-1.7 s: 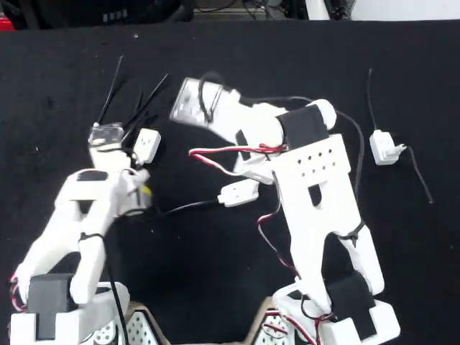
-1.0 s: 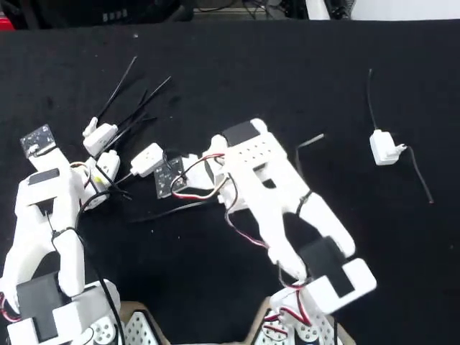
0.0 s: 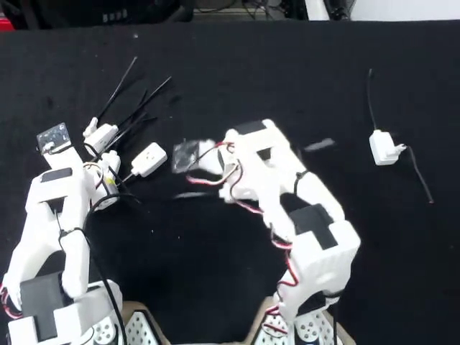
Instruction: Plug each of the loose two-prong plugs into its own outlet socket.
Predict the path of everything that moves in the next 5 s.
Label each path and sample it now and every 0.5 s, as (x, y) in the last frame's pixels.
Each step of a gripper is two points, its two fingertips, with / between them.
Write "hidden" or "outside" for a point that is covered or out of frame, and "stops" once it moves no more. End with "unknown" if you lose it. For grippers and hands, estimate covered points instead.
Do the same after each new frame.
white outlet socket with black cord: (241, 189) (279, 177) (317, 164) (355, 152) hidden hidden hidden (356, 152) stops
white outlet socket with black cord: (149, 160) (149, 159) (148, 159) (148, 159) (148, 159) (148, 159) (148, 159) (148, 159) (157, 176) (171, 205) (182, 231)
left gripper: (110, 181)/(91, 187) (110, 181)/(91, 187) (110, 181)/(91, 187) (111, 180)/(91, 187) (111, 180)/(91, 187) (111, 180)/(91, 187) (125, 163)/(104, 166) (144, 140)/(120, 140) (157, 151)/(133, 148) (167, 184)/(144, 179) (174, 216)/(153, 209)
right gripper: (241, 200)/(236, 178) (275, 183)/(281, 169) (309, 166)/(325, 160) (343, 149)/(369, 151) (325, 145)/(350, 144) (307, 142)/(331, 138) (289, 164)/(314, 159) (272, 192)/(296, 187) (269, 202)/(293, 198) (276, 200)/(300, 198) (282, 198)/(305, 198)

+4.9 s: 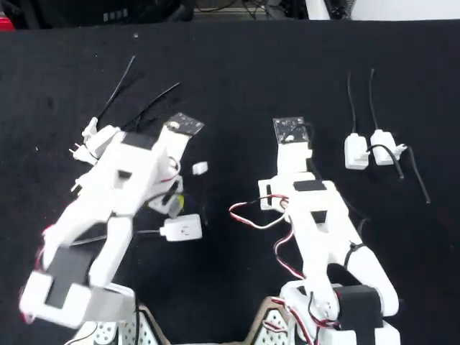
white outlet socket with black cord: (182, 228) (183, 244) (186, 255) (202, 245) (218, 234) (221, 232) stops
left gripper: (175, 210)/(153, 203) (170, 242)/(153, 231) (168, 264)/(156, 250) (181, 245)/(167, 233) (195, 227)/(178, 216) (158, 204)/(143, 188) (109, 179)/(97, 158) (91, 176)/(83, 150) (91, 174)/(84, 152) (91, 176)/(84, 161) (107, 173)/(99, 161)
right gripper: (282, 198)/(305, 198) (282, 198)/(305, 198) (283, 198)/(307, 197) (292, 195)/(316, 196) (301, 193)/(324, 194) (303, 193)/(326, 194) (303, 193)/(326, 194) (303, 193)/(326, 194) (303, 193)/(326, 194) (303, 193)/(326, 194) (309, 190)/(332, 193)

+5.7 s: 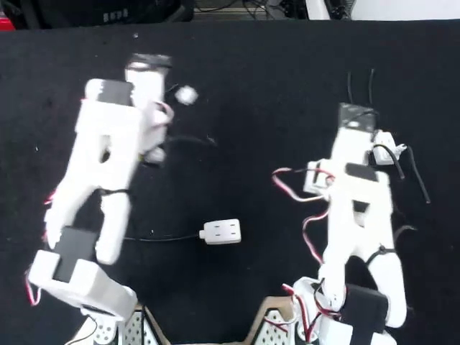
left gripper: (144, 161)/(137, 152) (214, 188)/(195, 181) (165, 166)/(137, 165) (127, 181)/(105, 182) (125, 178)/(103, 183) (129, 183)/(106, 190) stops
right gripper: (324, 185)/(346, 189) (327, 183)/(350, 187) (292, 187)/(316, 187) (217, 204)/(240, 196) (205, 204)/(224, 198) (206, 192)/(221, 186) (237, 172)/(247, 162) (249, 189)/(258, 179) (254, 217)/(263, 206) (253, 225)/(263, 215) (249, 221)/(259, 211)

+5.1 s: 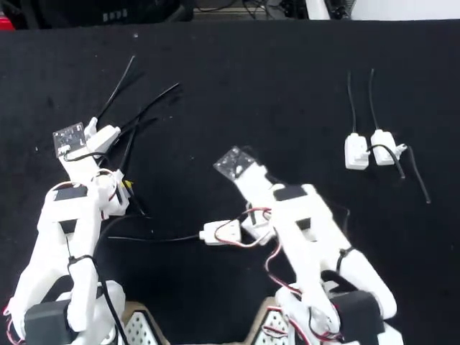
left gripper: (129, 184)/(107, 191) (140, 185)/(113, 193) (150, 185)/(119, 195) (161, 186)/(125, 196) (162, 197)/(132, 198) (167, 202)/(134, 201) (170, 203)/(136, 201) (159, 193)/(125, 197) (157, 200)/(125, 201) (163, 217)/(136, 216) (167, 223)/(141, 221)
right gripper: (249, 221)/(259, 211) (218, 219)/(227, 208) (187, 217)/(196, 205) (156, 215)/(164, 203) (157, 213)/(165, 201) (162, 212)/(171, 199) (170, 208)/(179, 196) (217, 211)/(227, 201) (233, 231)/(243, 220) (234, 226)/(244, 215) (237, 230)/(247, 219)

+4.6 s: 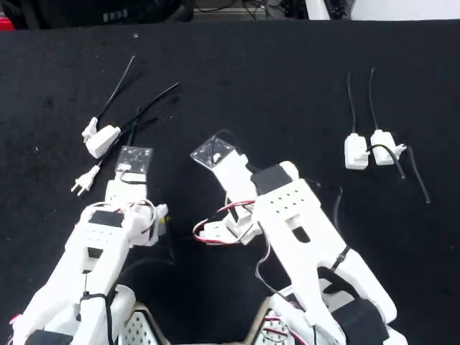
white outlet socket with black cord: (221, 232) (221, 232) (219, 231) (218, 227) (218, 227) (218, 227) (218, 227) (218, 227) (218, 227) (215, 229) (208, 231)
white two-prong plug with black cord: hidden hidden hidden hidden hidden (233, 213) (232, 214) (232, 215) (232, 216) (227, 221) (219, 224)
left gripper: (165, 221)/(139, 218) (166, 223)/(140, 221) (164, 225)/(138, 222) (168, 234)/(143, 228) (153, 223)/(126, 223) (146, 224)/(119, 225) stops
right gripper: (234, 225)/(244, 214) (237, 232)/(247, 221) (236, 236)/(246, 226) (234, 229)/(244, 218) (231, 221)/(241, 211) (228, 215)/(239, 207) (227, 215)/(239, 207) (226, 216)/(239, 208) (226, 217)/(238, 209) (220, 221)/(233, 213) (207, 215)/(220, 203)

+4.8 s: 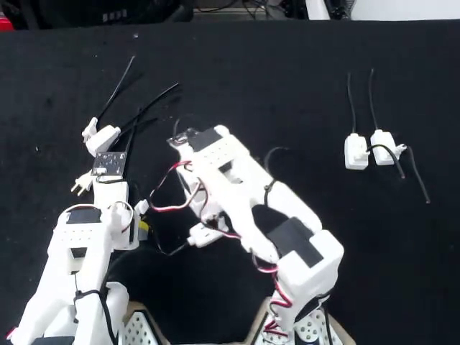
white outlet socket with black cord: (208, 231) (208, 231) (207, 234) (208, 233) hidden (324, 157) (326, 158) (330, 157) stops
white two-prong plug with black cord: (219, 224) (218, 224) hidden hidden hidden hidden hidden hidden hidden hidden (337, 161)
left gripper: (146, 227)/(119, 227) (146, 227)/(119, 227) (81, 209)/(64, 222) (71, 204)/(55, 220) (72, 203)/(56, 219) (71, 201)/(56, 217) (70, 200)/(55, 216) (70, 200)/(55, 216) (70, 200)/(55, 216) (72, 199)/(57, 216) (86, 196)/(68, 209)
right gripper: (212, 224)/(225, 215) (198, 203)/(213, 186) (206, 239)/(203, 214) (212, 244)/(204, 222) (264, 196)/(277, 185) (303, 164)/(324, 160) (314, 155)/(339, 154) (320, 144)/(349, 146) (319, 126)/(349, 128) (293, 130)/(321, 127) (233, 199)/(254, 186)

